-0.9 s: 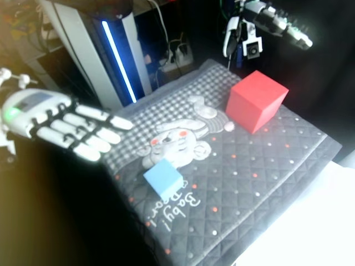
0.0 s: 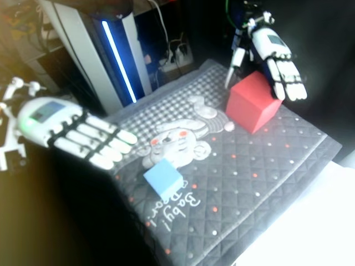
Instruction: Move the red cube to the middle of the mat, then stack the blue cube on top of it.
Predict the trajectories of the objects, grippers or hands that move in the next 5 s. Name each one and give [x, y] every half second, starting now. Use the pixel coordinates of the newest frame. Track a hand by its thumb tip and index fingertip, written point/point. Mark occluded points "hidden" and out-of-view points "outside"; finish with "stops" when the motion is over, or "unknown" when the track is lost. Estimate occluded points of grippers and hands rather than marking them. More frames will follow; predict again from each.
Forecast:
red cube: [256, 101] [243, 107] [230, 113] [217, 119] [212, 123] stops
light blue cube: [164, 180] [164, 180] [164, 180] [164, 180] [164, 180] [164, 180] [163, 178] [165, 162] [176, 111] [189, 87] [198, 91]
left robot hand: [92, 142]/[136, 141] [92, 143]/[137, 142] [93, 144]/[137, 143] [93, 145]/[137, 144] [93, 148]/[137, 147] [120, 159]/[165, 167] [149, 171]/[187, 186] [150, 159]/[181, 161] [159, 115]/[192, 101] [171, 93]/[207, 74] [183, 96]/[217, 78]
right robot hand: [226, 88]/[281, 99] [216, 90]/[256, 107] [205, 92]/[232, 115] [195, 94]/[207, 123] [190, 94]/[219, 116] [204, 80]/[262, 89] [222, 65]/[303, 64] [223, 65]/[304, 62] [228, 66]/[307, 63] [233, 66]/[311, 62] [237, 65]/[313, 62]

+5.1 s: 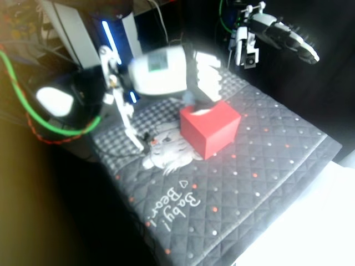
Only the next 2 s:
light blue cube: [200, 92] [207, 91] [213, 91] stops
left robot hand: [186, 96]/[219, 79] [188, 95]/[231, 77] [184, 96]/[236, 81] [155, 112]/[204, 104] [132, 125]/[179, 122]
right robot hand: [237, 65]/[314, 62] [239, 64]/[315, 61] [241, 64]/[315, 59] [241, 62]/[314, 57] [242, 62]/[313, 54]

